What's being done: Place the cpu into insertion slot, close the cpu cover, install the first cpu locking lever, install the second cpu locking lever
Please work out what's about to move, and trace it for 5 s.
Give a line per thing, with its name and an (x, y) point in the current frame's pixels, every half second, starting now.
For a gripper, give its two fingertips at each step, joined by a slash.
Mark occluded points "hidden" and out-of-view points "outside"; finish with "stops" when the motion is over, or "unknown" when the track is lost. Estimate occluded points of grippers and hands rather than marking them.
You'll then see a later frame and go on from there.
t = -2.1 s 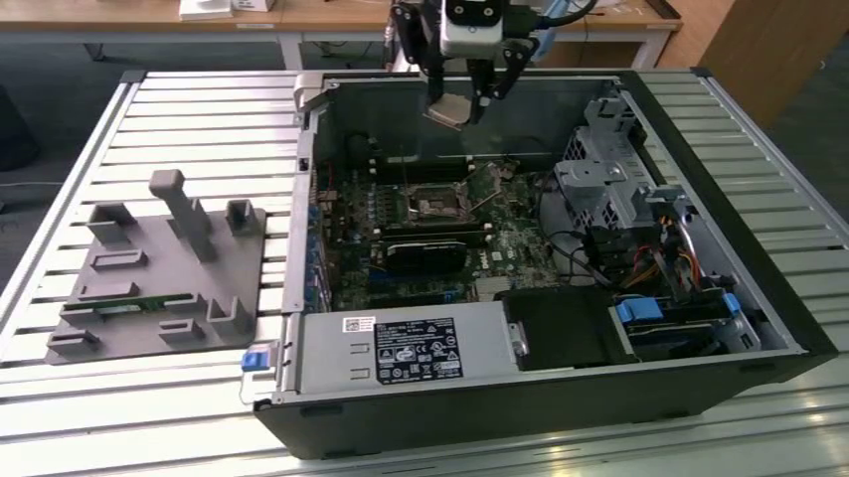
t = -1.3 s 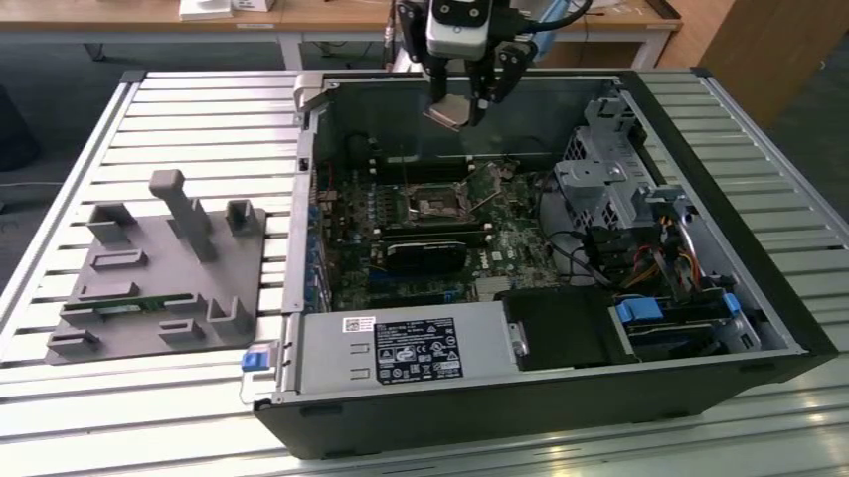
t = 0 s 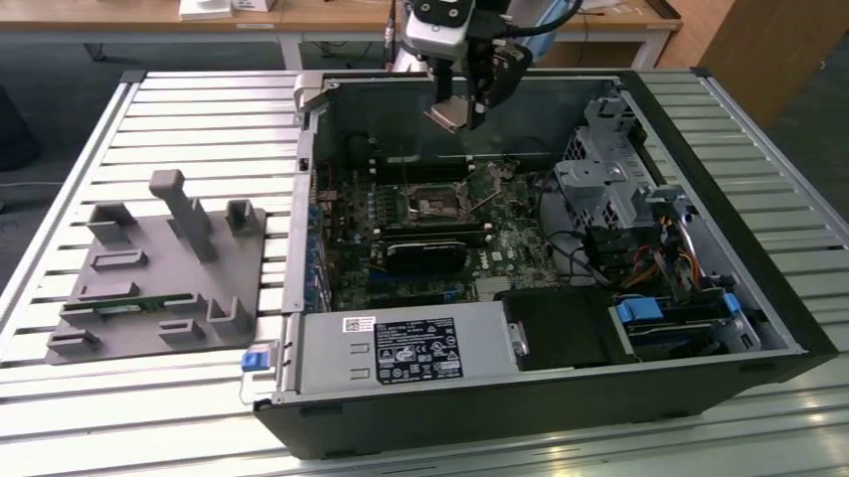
gripper: (472, 135)/(444, 114) (472, 136)/(445, 114) (471, 138)/(447, 115) (471, 139)/(449, 115) (470, 141)/(451, 116) (469, 142)/(452, 117) (467, 143)/(452, 118) (466, 144)/(453, 118) (464, 146)/(454, 120) (464, 150)/(453, 123) (464, 154)/(454, 128)

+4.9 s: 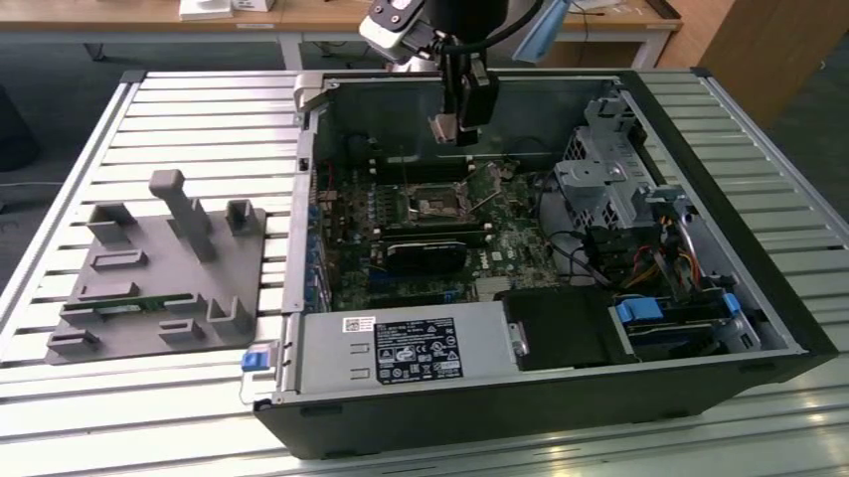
silver square CPU: (452, 127) (452, 130) (451, 133) (450, 135) (449, 139) (448, 143) (447, 146) (445, 150) (444, 155) (444, 159) (444, 163)
gripper: (464, 153)/(453, 127) (466, 157)/(455, 131) (464, 161)/(455, 135) (461, 161)/(452, 136) (458, 165)/(451, 140) (456, 168)/(450, 143) (455, 170)/(449, 146) (453, 174)/(448, 150) (452, 179)/(447, 155) stops

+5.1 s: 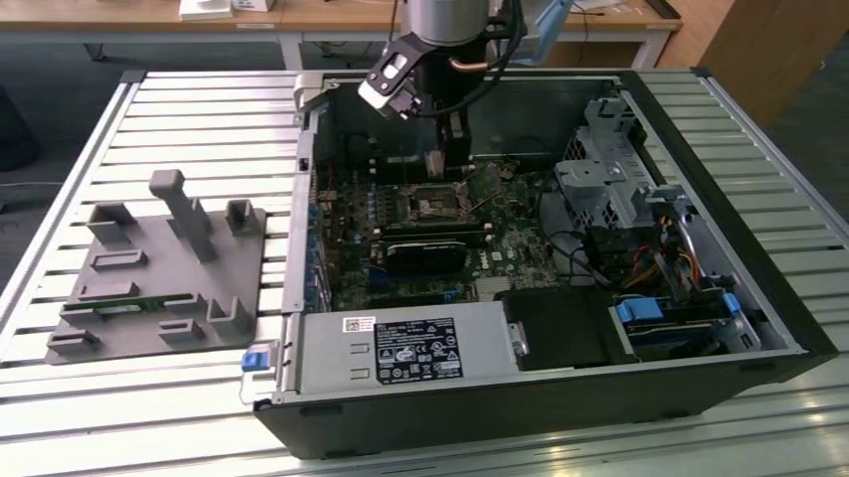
silver square CPU: (444, 163) (443, 167) (443, 170) (442, 174) (441, 177) (441, 181) (441, 185) (440, 188) (440, 191) stops
gripper: (451, 186)/(446, 162) (451, 189)/(446, 165) (450, 193)/(445, 169) (450, 197)/(444, 173) (449, 201)/(444, 178) (449, 205)/(444, 181) (448, 207)/(443, 184) (446, 210)/(441, 186) (446, 212)/(441, 189) stops

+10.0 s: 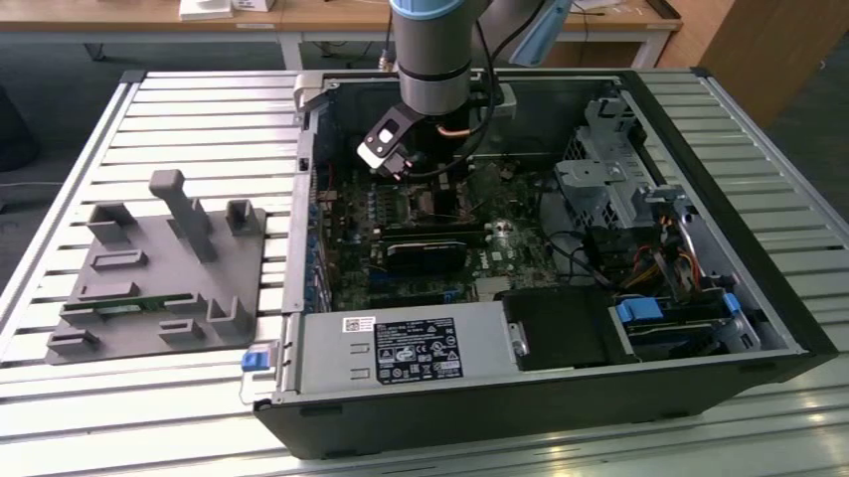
gripper: (441, 225)/(437, 198) (441, 225)/(437, 198) (442, 224)/(437, 197) (443, 224)/(437, 197) (443, 223)/(438, 196) (443, 220)/(438, 193) (443, 215)/(438, 188) (442, 210)/(438, 192) (440, 205)/(439, 197) (439, 196)/(439, 195) (438, 192)/(438, 191)

